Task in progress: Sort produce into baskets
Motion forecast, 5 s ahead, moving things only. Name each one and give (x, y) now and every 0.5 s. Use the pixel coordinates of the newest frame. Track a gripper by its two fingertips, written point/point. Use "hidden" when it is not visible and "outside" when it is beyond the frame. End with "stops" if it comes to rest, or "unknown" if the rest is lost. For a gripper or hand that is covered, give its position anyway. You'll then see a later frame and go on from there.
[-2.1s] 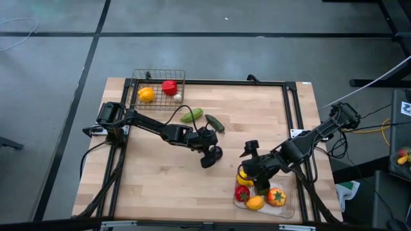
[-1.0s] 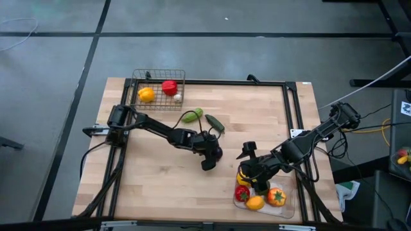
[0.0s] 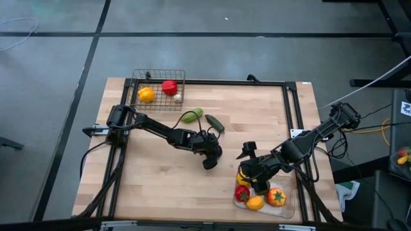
purple eggplant: (216, 151) (214, 136) (213, 121) (211, 106) (196, 96) (181, 87) (172, 82) (171, 82) (171, 83) (168, 87) (164, 91)
robot's left gripper: (215, 146)/(219, 158) (216, 145)/(220, 154) (218, 132)/(222, 141) (209, 104)/(215, 112) (188, 87)/(196, 93) (174, 81)/(183, 86) (171, 81)/(180, 85) (171, 81)/(180, 86) (171, 81)/(180, 87) (171, 81)/(180, 87) (163, 91)/(172, 94)
robot's right gripper: (241, 180)/(237, 160) (241, 180)/(237, 160) (247, 167)/(239, 147) (260, 144)/(253, 124) (264, 146)/(259, 129) (264, 144)/(259, 128) (260, 144)/(257, 128) (259, 140)/(258, 125) stops

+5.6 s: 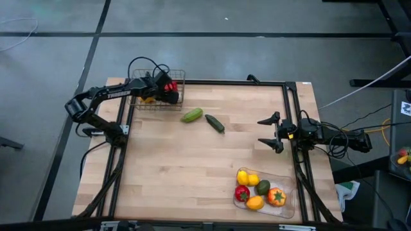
light green gourd: (192, 116) (192, 116) (192, 116) (192, 116) (192, 116) (192, 116) (192, 116) (194, 113) (198, 106) (183, 97) (167, 91)
robot's left gripper: (162, 95)/(172, 98) (168, 83)/(180, 87) (190, 84)/(199, 95) (199, 106)/(204, 121) (195, 107)/(200, 121) (194, 106)/(199, 120) (195, 111)/(199, 125) (197, 115)/(199, 124) (204, 109)/(205, 117) (183, 85)/(187, 92) (169, 84)/(176, 87)

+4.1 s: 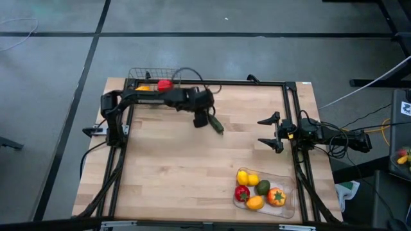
light green gourd: (199, 105) (179, 95) (167, 92) (167, 97) (167, 98) (171, 99) (174, 102) stops
robot's left gripper: (203, 105)/(205, 113) (176, 82)/(182, 89) (169, 85)/(176, 87) (166, 92)/(173, 94) (166, 93)/(173, 95) (169, 88)/(179, 94) (180, 73)/(189, 81) (208, 85)/(213, 98) (225, 110)/(224, 126) (220, 119)/(217, 133) (215, 116)/(215, 127)

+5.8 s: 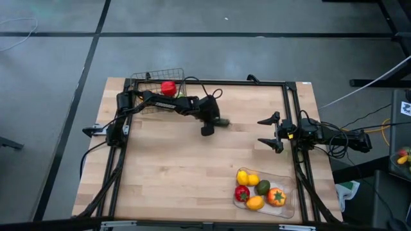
dark green cucumber: (218, 121) (208, 103) (198, 84) (179, 83) (172, 92) (172, 96) stops
robot's left gripper: (215, 120)/(216, 125) (219, 111)/(220, 115) (200, 83)/(203, 87) (172, 86)/(176, 88) (167, 94)/(171, 96) (166, 99)/(171, 102) (166, 96)/(174, 103) (167, 84)/(174, 90) (175, 93)/(177, 97) (172, 110)/(172, 110) (163, 116)/(163, 116)

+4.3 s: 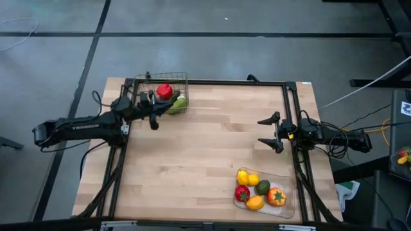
robot's left gripper: (174, 103)/(174, 103) (167, 116)/(167, 116) (161, 117)/(161, 117) (156, 117)/(156, 117) (161, 122)/(161, 122) stops

